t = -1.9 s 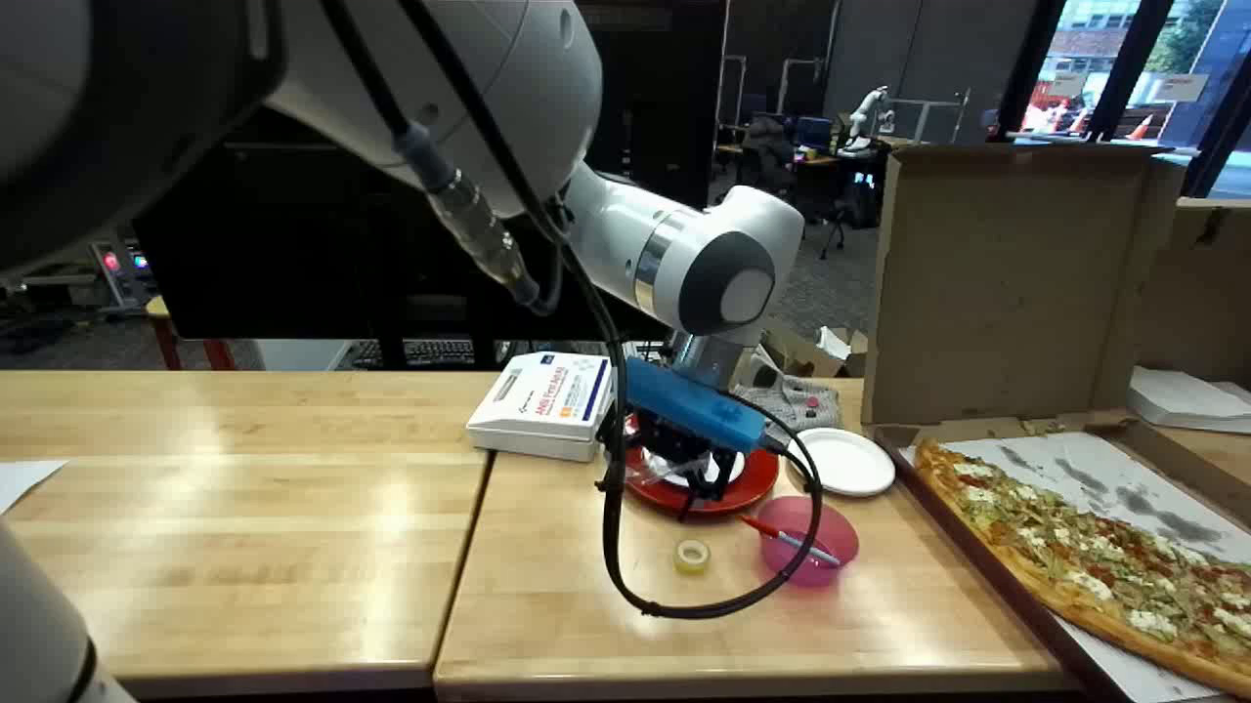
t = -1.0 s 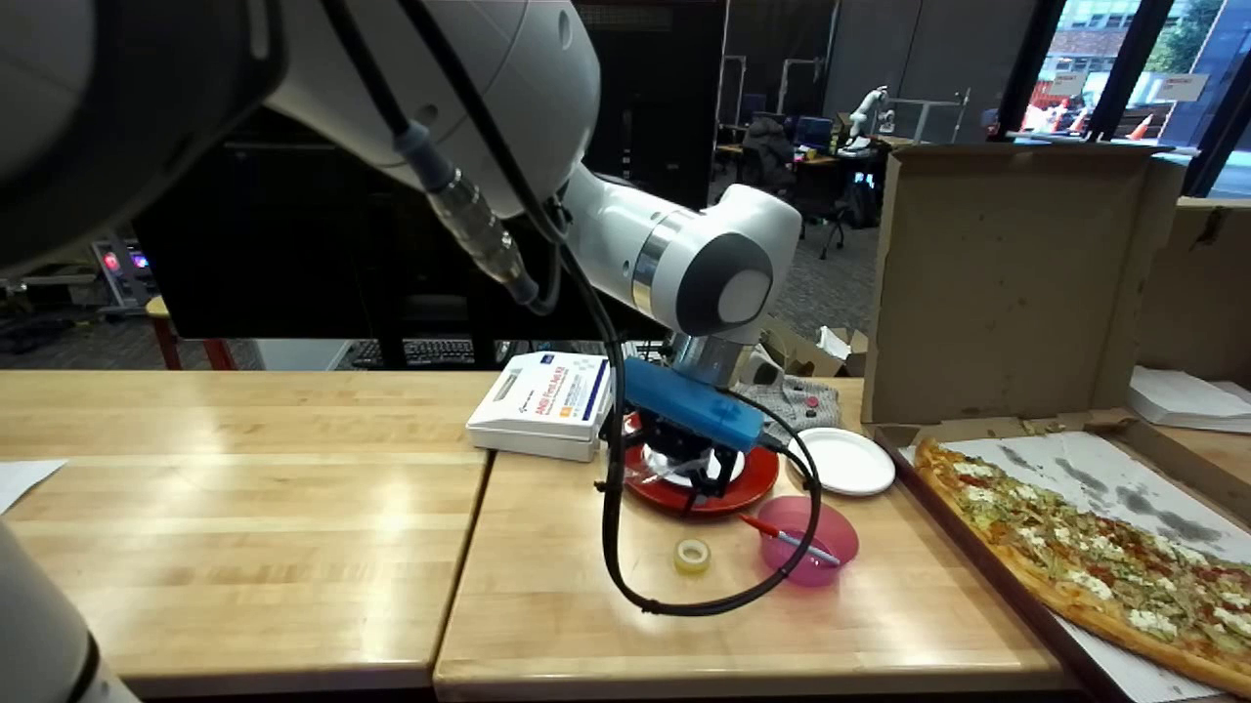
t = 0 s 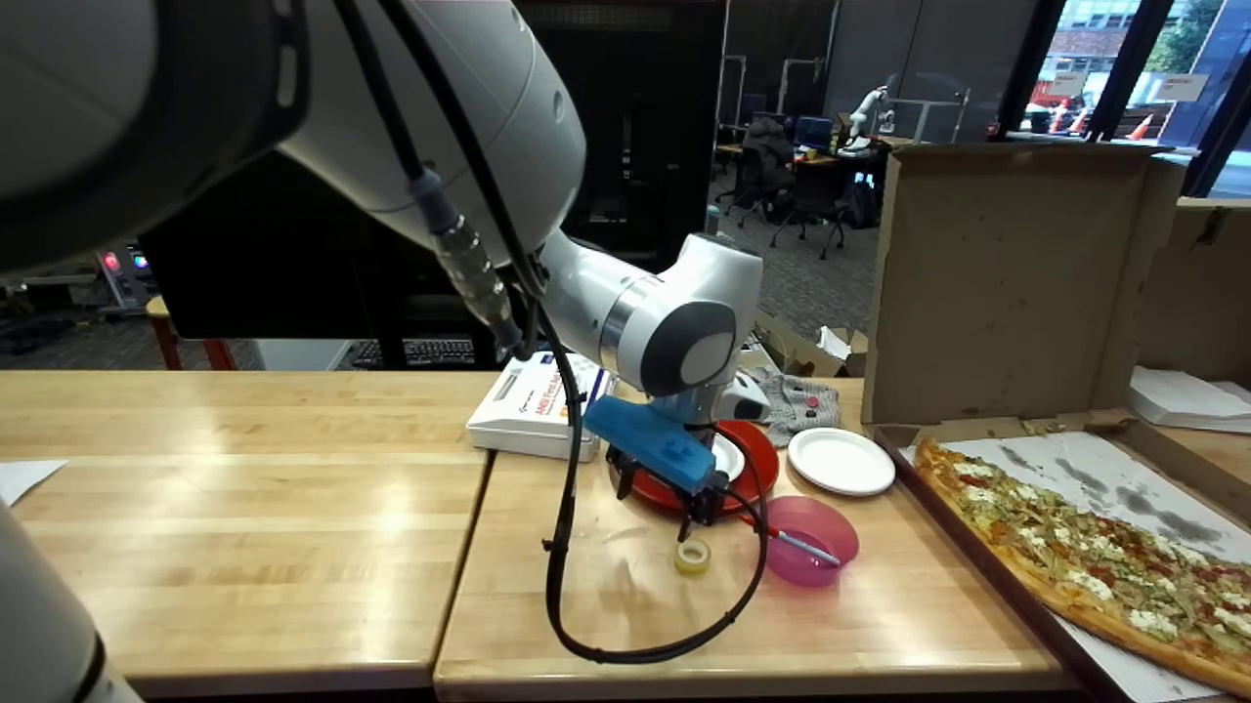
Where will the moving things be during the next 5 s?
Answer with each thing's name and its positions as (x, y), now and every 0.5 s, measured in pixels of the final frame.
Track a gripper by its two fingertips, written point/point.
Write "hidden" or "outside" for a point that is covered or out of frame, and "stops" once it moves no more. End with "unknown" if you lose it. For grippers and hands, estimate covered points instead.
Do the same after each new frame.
small yellow tape roll: (692, 557) (692, 557) (692, 557) (692, 557) (692, 557) (691, 556) (688, 553) (687, 546) (694, 532) (701, 518) (711, 500)
gripper: (682, 538)/(625, 500) (684, 544)/(631, 505) (692, 556)/(643, 513) (701, 571)/(653, 525) (702, 578)/(654, 532) (704, 582)/(657, 536) (699, 569)/(673, 544) (700, 568)/(675, 543) (703, 561)/(678, 537) (711, 545)/(685, 522) (726, 518)/(699, 495)

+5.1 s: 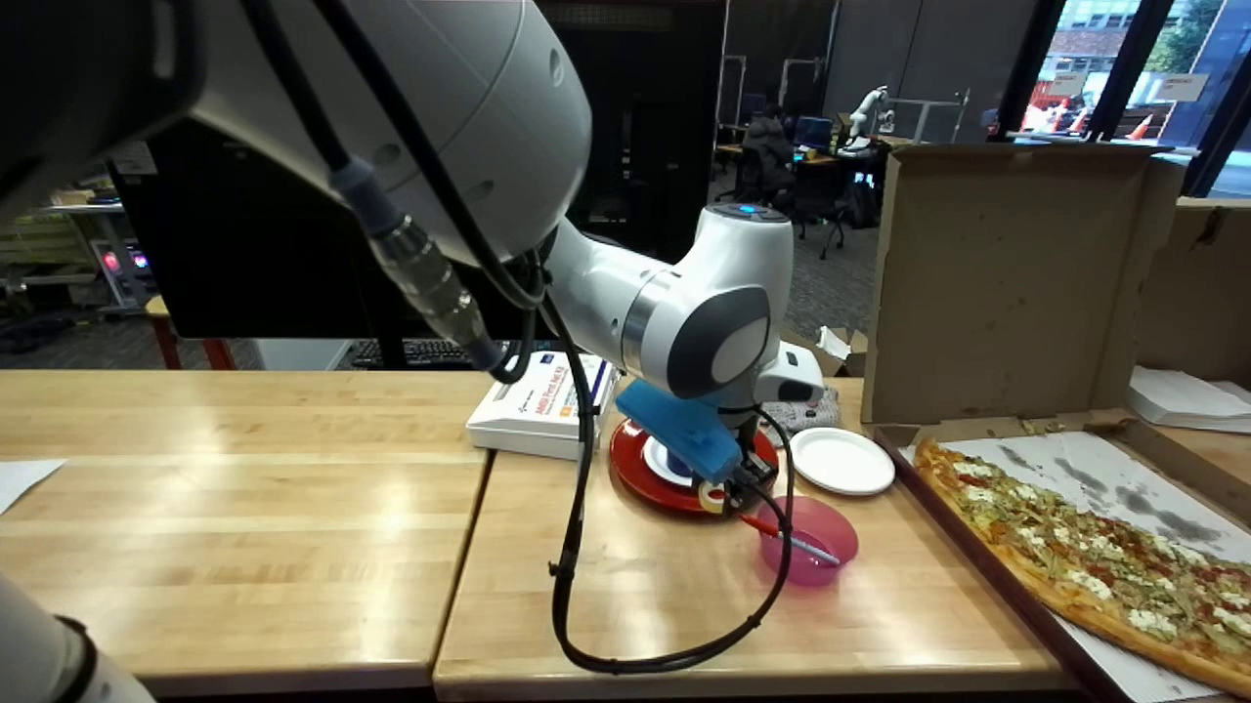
small yellow tape roll: (713, 496) (726, 471) (733, 443) (730, 413) (722, 384) (711, 366) (704, 358) (700, 358) (697, 368) hidden hidden
gripper: (728, 514)/(701, 491) (740, 487)/(712, 466) (749, 459)/(720, 439) (746, 428)/(717, 410) (741, 397)/(711, 382) (725, 378)/(695, 365) (719, 369)/(689, 358) (719, 369)/(689, 359) (714, 378)/(684, 368) (722, 386)/(672, 370) (732, 387)/(676, 368)

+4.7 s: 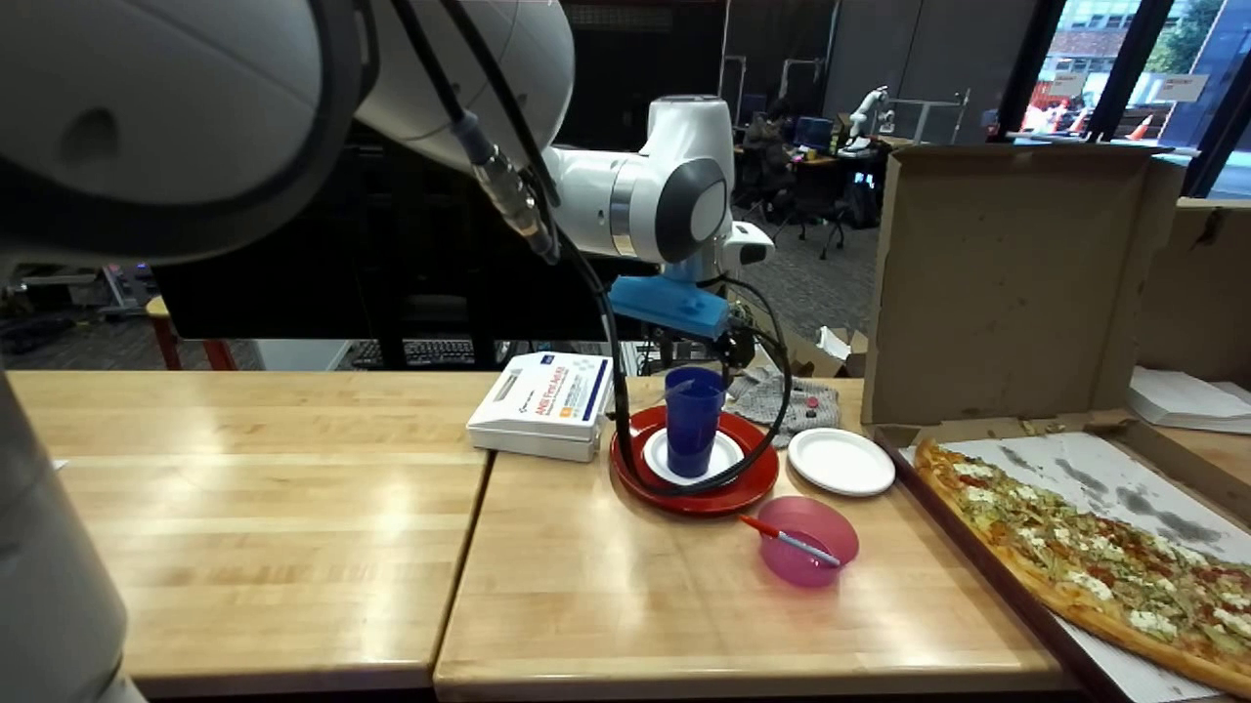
gripper: (726, 385)/(670, 368) (740, 393)/(684, 373) (752, 422)/(696, 395) (762, 446)/(707, 412) (772, 456)/(716, 419) (781, 414)/(721, 379) (781, 441)/(721, 402) (772, 472)/(719, 424) (749, 477)/(711, 424) stops

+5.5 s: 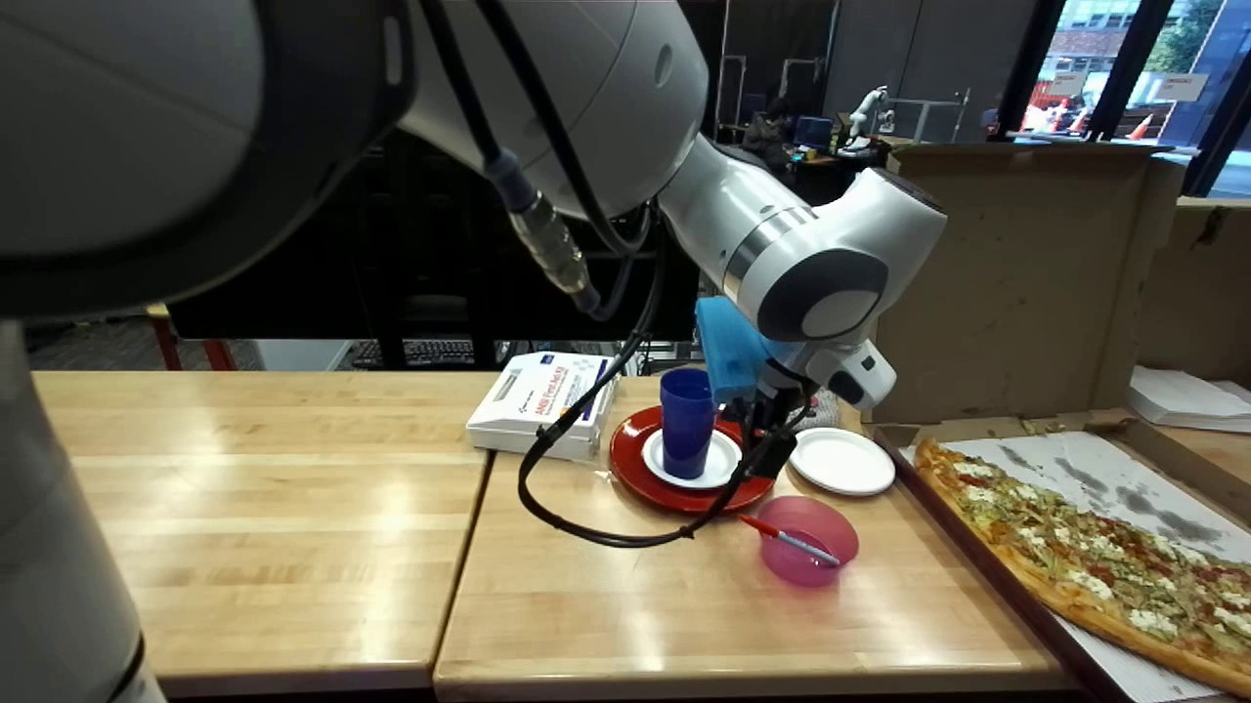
gripper: (738, 480)/(726, 424) (740, 481)/(741, 426) (770, 511)/(777, 452) (770, 517)/(781, 460) (764, 524)/(779, 467) (767, 534)/(783, 478) (773, 545)/(790, 491) (768, 545)/(783, 497) (772, 543)/(789, 492) (789, 533)/(807, 482) (791, 534)/(808, 483)

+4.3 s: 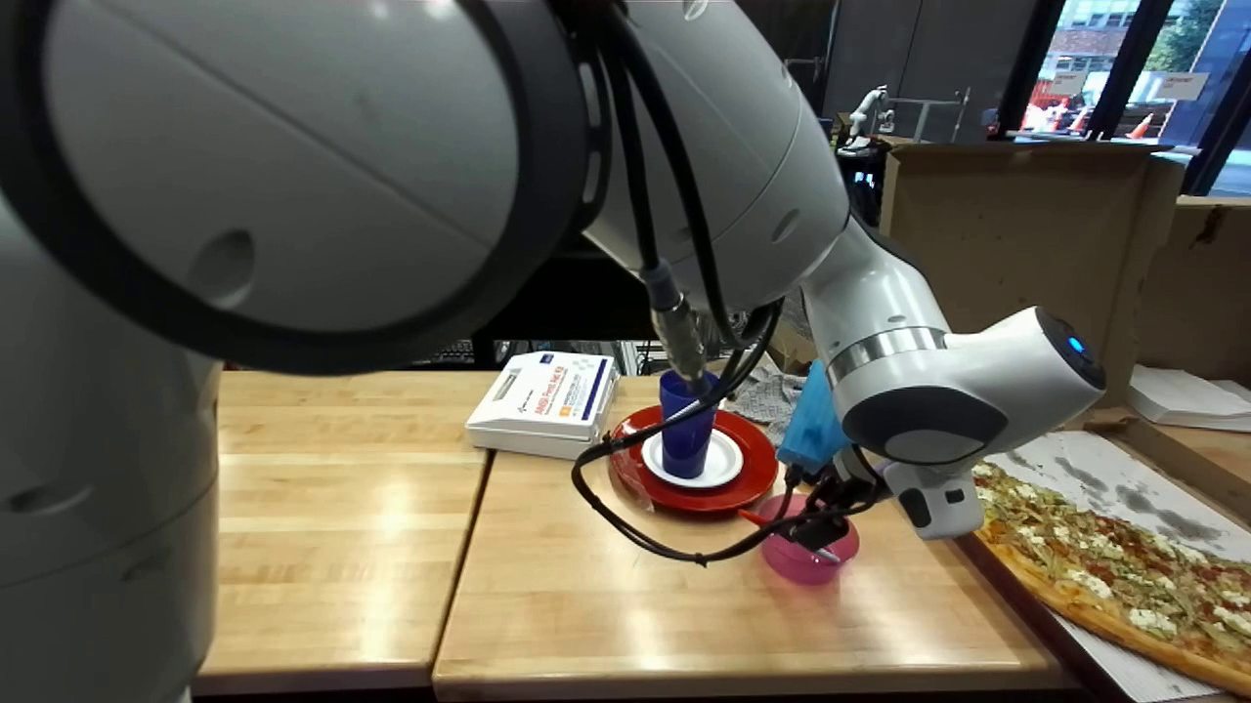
grey marker with red cap: (790, 537) (790, 537) (790, 537) (790, 537) (790, 536) (790, 532) (792, 521) (793, 514) (790, 512) (790, 506) (784, 484)
gripper: (784, 535)/(802, 483) (792, 533)/(809, 481) (791, 538)/(807, 489) (799, 543)/(816, 493) (796, 545)/(812, 498) (793, 547)/(807, 502) (794, 537)/(803, 509) (799, 522)/(800, 516) (794, 521)/(796, 515) (797, 519)/(799, 513) (800, 504)/(802, 497)

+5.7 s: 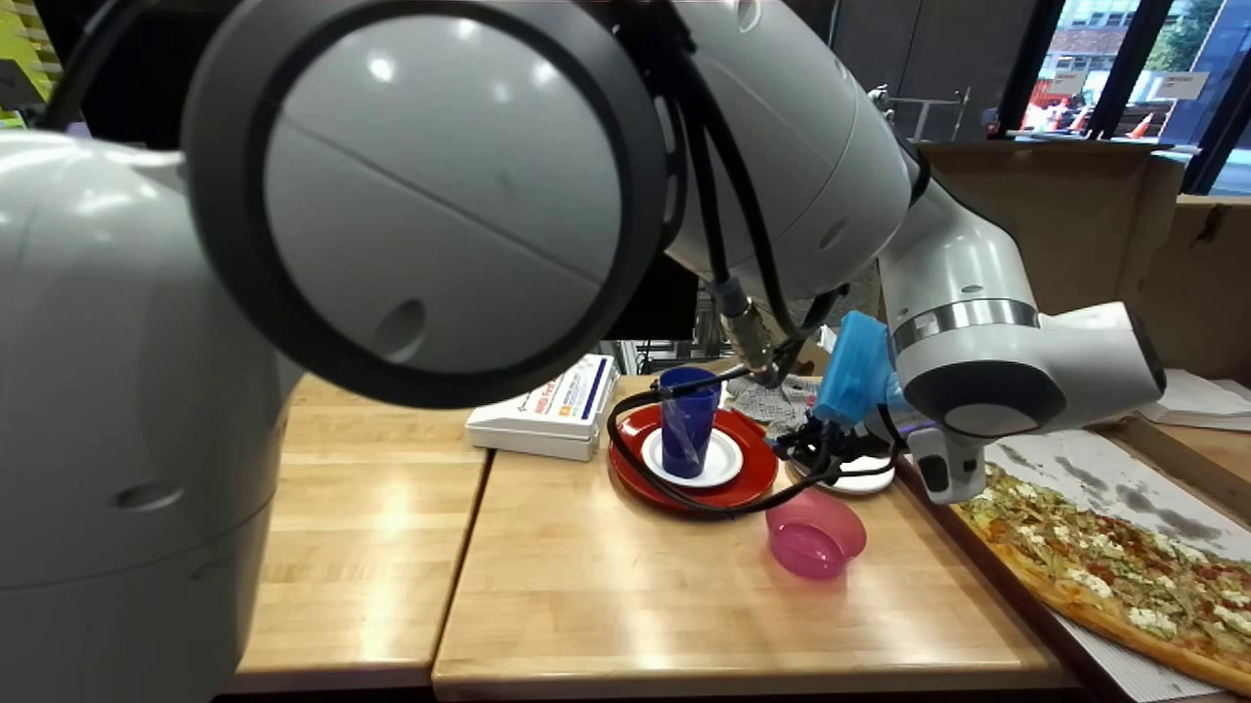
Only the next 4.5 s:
grey marker with red cap: (770, 441) (758, 418) (747, 394) (731, 374) (707, 361) (684, 348) (668, 339) (652, 335) stops
gripper: (776, 455)/(778, 449) (762, 426)/(765, 419) (750, 402)/(753, 395) (730, 383)/(733, 377) (704, 375)/(706, 368) (683, 358)/(685, 352) (670, 349)/(672, 342) (652, 347)/(654, 340) (645, 333)/(648, 326) (640, 336)/(643, 329)

